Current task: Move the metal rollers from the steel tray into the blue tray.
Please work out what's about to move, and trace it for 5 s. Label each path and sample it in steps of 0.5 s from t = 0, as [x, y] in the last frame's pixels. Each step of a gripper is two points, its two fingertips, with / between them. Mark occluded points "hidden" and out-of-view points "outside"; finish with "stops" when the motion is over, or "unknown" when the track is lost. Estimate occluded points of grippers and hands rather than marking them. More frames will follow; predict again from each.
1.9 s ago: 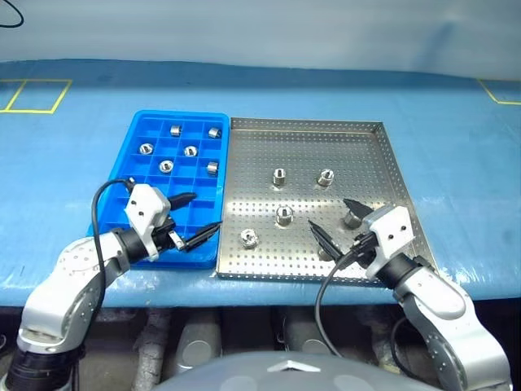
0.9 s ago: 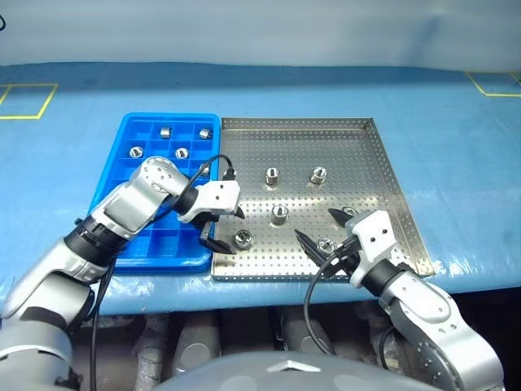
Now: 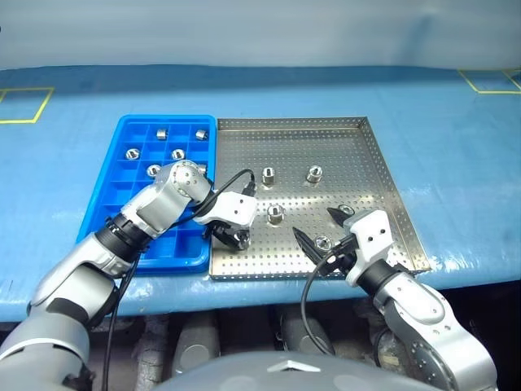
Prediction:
metal roller: [242, 239] [229, 203] [160, 172] [126, 177] [147, 166] [138, 178] [134, 185] hidden [120, 193] [117, 194] [115, 195]
metal roller: [268, 175] [273, 176] [284, 177] [297, 178] [291, 178] [285, 177] [286, 177] [283, 177] [274, 175] [268, 173] [258, 155]
metal roller: [275, 213] [279, 214] [286, 215] hidden hidden hidden hidden [287, 215] [281, 214] [276, 213] [275, 213]
metal roller: [345, 213] [349, 215] [359, 221] [371, 228] [366, 225] [360, 222] [360, 222] [358, 221] hidden hidden [343, 212]
metal roller: [314, 173] [320, 175] [331, 179] [344, 184] [338, 182] [332, 179] [332, 179] [329, 178] [320, 175] [315, 173] [313, 173]
left gripper: [247, 231]/[242, 248] [230, 195]/[232, 211] [155, 164]/[171, 173] [117, 172]/[137, 173] [139, 164]/[158, 165] [129, 175]/[149, 177] [127, 172]/[157, 175] [185, 142]/[224, 158] [243, 153]/[272, 172] [257, 165]/[276, 178] [252, 152]/[267, 160]
right gripper: [293, 227]/[326, 209] [279, 219]/[313, 199] [247, 208]/[278, 183] [222, 214]/[248, 184] [226, 214]/[254, 188] [232, 214]/[260, 190] [233, 214]/[262, 190] [256, 219]/[286, 194] [277, 223]/[308, 199] [281, 222]/[314, 201] [280, 220]/[313, 200]

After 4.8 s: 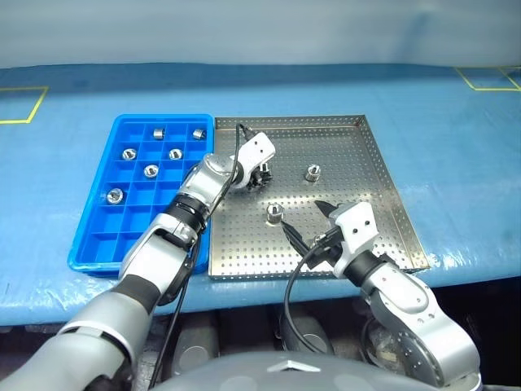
metal roller: [115, 195] [116, 195] hidden [145, 181] [164, 173] [170, 170] [170, 170] [163, 173] [151, 178] [133, 187] [122, 192]
metal roller: [265, 171] [239, 139] [173, 149] [132, 187] [128, 218] [135, 206] [139, 203] [139, 214] hidden [111, 241] [104, 246]
metal roller: [274, 213] [277, 213] [287, 215] [294, 216] [309, 219] [313, 220] [312, 220] [307, 218] [298, 217] [285, 215] [276, 213]
metal roller: [343, 212] hidden [357, 219] [365, 224] [381, 235] [385, 237] [384, 236] [378, 232] [369, 226] [354, 217] [345, 213]
metal roller: [313, 173] [316, 174] [329, 177] [338, 181] [356, 188] [360, 190] [359, 190] [352, 187] [342, 182] [326, 176] [316, 173]
left gripper: [258, 169]/[271, 177] [232, 136]/[249, 145] [165, 147]/[186, 153] [123, 185]/[146, 188] [117, 215]/[142, 218] [125, 204]/[149, 207] [128, 200]/[154, 204] [120, 205]/[161, 208] [157, 191]/[198, 201] [253, 175]/[274, 204] [276, 185]/[287, 213]
right gripper: [282, 222]/[315, 201] [274, 219]/[306, 198] [253, 221]/[282, 198] [237, 227]/[262, 200] [204, 236]/[222, 199] [205, 237]/[225, 201] [207, 236]/[229, 201] [210, 233]/[233, 200] [229, 230]/[254, 201] [271, 228]/[302, 205] [286, 227]/[319, 208]

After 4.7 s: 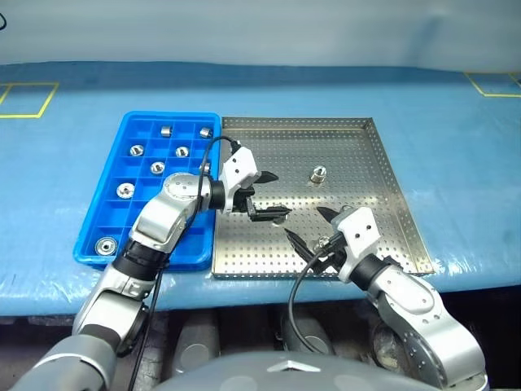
metal roller: [125, 191] [120, 193] [116, 195] [121, 193] [130, 188] hidden [141, 183] [132, 187] [111, 199] [115, 196] [124, 191]
metal roller: [106, 246] [102, 246] [99, 247] [99, 247] hidden hidden hidden [113, 236] [95, 250] [99, 247] [107, 240]
metal roller: [278, 214] [275, 213] [272, 211] [245, 176] [195, 159] [184, 172] [186, 179] hidden [162, 198] [167, 195] [174, 192]
metal roller: [324, 245] [321, 243] [318, 241] [318, 241] hidden hidden hidden hidden [313, 239] [318, 241] [327, 243]
metal roller: [348, 214] [344, 212] [339, 209] [345, 212] [357, 218] [363, 222] [360, 220] [353, 217] [333, 207] [337, 208] [345, 212]
metal roller: [318, 174] [314, 173] [309, 171] [315, 173] [328, 177] [335, 179] [332, 178] [324, 176] [303, 170] [307, 171] [317, 173]
left gripper: [278, 178]/[292, 210] [274, 189]/[284, 215] [269, 201]/[275, 221] [240, 171]/[253, 183] [186, 159]/[206, 163] [175, 173]/[195, 178] [190, 165]/[215, 175] [231, 145]/[264, 166] [290, 186]/[303, 218] [275, 209]/[284, 242] [270, 215]/[279, 249]
right gripper: [284, 228]/[317, 208] [287, 227]/[321, 208] [291, 226]/[325, 208] [274, 219]/[308, 199] [245, 214]/[274, 189] [232, 219]/[259, 192] [241, 217]/[269, 192] [266, 220]/[298, 198] [303, 242]/[339, 226] [299, 236]/[336, 221] [315, 248]/[336, 232]

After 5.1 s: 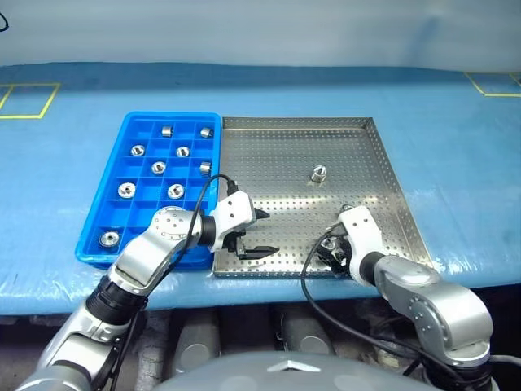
metal roller: [126, 190] [125, 191] [141, 183] [157, 176] [165, 172] [166, 171] [167, 171] [166, 171] [148, 179] [118, 192] [110, 196]
metal roller: [109, 239] [108, 239] [122, 230] [135, 220] [143, 215] [144, 214] [145, 214] hidden hidden [103, 244] [97, 249]
metal roller: [176, 191] [176, 191] [190, 187] [204, 182] hidden hidden hidden hidden [209, 181] hidden [164, 196]
metal roller: [329, 244] [317, 221] [268, 208] [220, 194] [190, 191] [184, 192] [178, 193] [175, 198] [175, 202] hidden [131, 226]
metal roller: [347, 213] hidden hidden [379, 232] [381, 233] [382, 235] [383, 236] [382, 235] [380, 234] hidden [338, 209]
metal roller: [319, 173] [317, 173] [332, 179] [347, 184] [355, 188] [356, 189] [358, 189] [357, 189] [341, 183] [315, 173] [307, 170]
left gripper: [270, 215]/[279, 249] [270, 214]/[281, 248] [212, 202]/[234, 229] [154, 190]/[188, 210] [134, 191]/[172, 206] [140, 195]/[175, 212] [145, 199]/[179, 218] [165, 189]/[194, 212] [212, 171]/[236, 198] [262, 168]/[281, 197] [272, 179]/[288, 208]
right gripper: [319, 251]/[336, 235] [309, 229]/[326, 215] [262, 217]/[277, 202] [216, 204]/[229, 189] [187, 202]/[200, 186] [182, 202]/[194, 187] [176, 203]/[188, 187] [188, 187]/[206, 165] [245, 180]/[277, 159] [318, 202]/[358, 188] [331, 215]/[366, 201]

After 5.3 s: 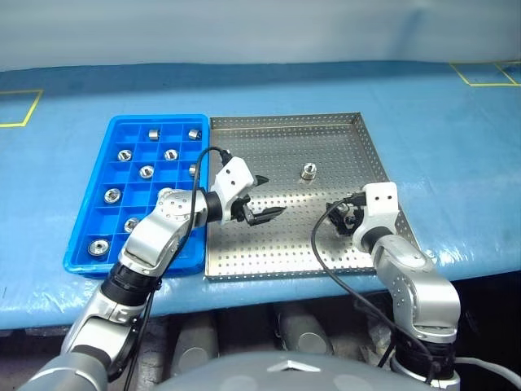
metal roller: [112, 195] [114, 195] [126, 188] [144, 179] [153, 175] [155, 174] hidden hidden [118, 192] stops
metal roller: [99, 247] [99, 246] hidden hidden [133, 220] [136, 219] hidden hidden [103, 244] stops
metal roller: [166, 195] [168, 195] [178, 191] [193, 185] [201, 183] [203, 182] [200, 183] [195, 184] [170, 193] stops
metal roller: [133, 226] [134, 225] [144, 219] [159, 210] [167, 205] [169, 204] hidden hidden hidden [138, 222] [142, 221]
metal roller: [342, 211] [340, 205] [298, 198] [228, 193] [190, 216] [182, 224] [182, 225] [181, 230] hidden hidden hidden
metal roller: [309, 171] [310, 172] [321, 175] [337, 181] [345, 183] [347, 185] [345, 183] [340, 181] [313, 173] [315, 173] [317, 170]
left gripper: [269, 179]/[287, 208] [266, 180]/[284, 208] [229, 181]/[252, 206] [168, 183]/[200, 203] [143, 195]/[178, 213] [141, 195]/[176, 214] [164, 180]/[195, 201] [199, 159]/[225, 182] [263, 169]/[282, 198] [262, 187]/[282, 213] [260, 187]/[281, 213]
right gripper: [329, 213]/[353, 205] [329, 209]/[351, 201] [289, 204]/[308, 194] [220, 202]/[238, 186] [183, 226]/[199, 208] [176, 235]/[190, 216] [209, 209]/[232, 191] [261, 168]/[297, 152] [311, 175]/[346, 165] [304, 175]/[331, 169] [308, 175]/[327, 169]

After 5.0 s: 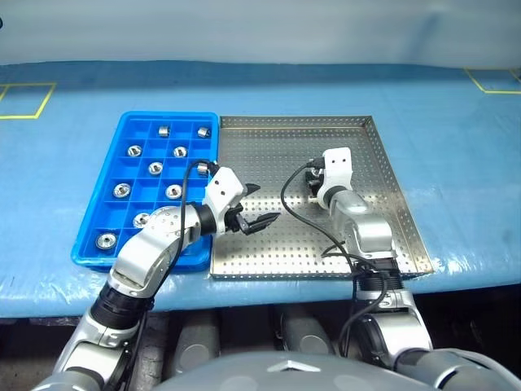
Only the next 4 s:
metal roller: [121, 191] [122, 190] [137, 183] [148, 178] [149, 177] [149, 177] [137, 182] [118, 192] [118, 192]
metal roller: [173, 191] [174, 191] [187, 187] [197, 184] [197, 184] [199, 183] hidden [170, 193] [170, 193]
metal roller: [142, 221] hidden hidden [165, 209] [166, 208] [168, 207] hidden [138, 222] [138, 222]
metal roller: hidden hidden [172, 234] [181, 230] [181, 230] [182, 230] [175, 232] hidden hidden
metal roller: [317, 170] [279, 160] [227, 177] [213, 198] [214, 204] [214, 209] [209, 215] hidden hidden
left gripper: [260, 187]/[281, 213] [243, 170]/[265, 196] [191, 173]/[221, 193] [179, 176]/[211, 197] [181, 174]/[213, 194] [190, 171]/[221, 191] [221, 164]/[249, 184] [250, 168]/[275, 190] [242, 186]/[265, 212]
right gripper: [308, 175]/[327, 169] [269, 165]/[290, 156] [219, 186]/[237, 172] [208, 208]/[222, 193] [208, 212]/[225, 195] [219, 208]/[247, 183] [282, 173]/[320, 159] [312, 204]/[352, 194] [302, 215]/[339, 201]

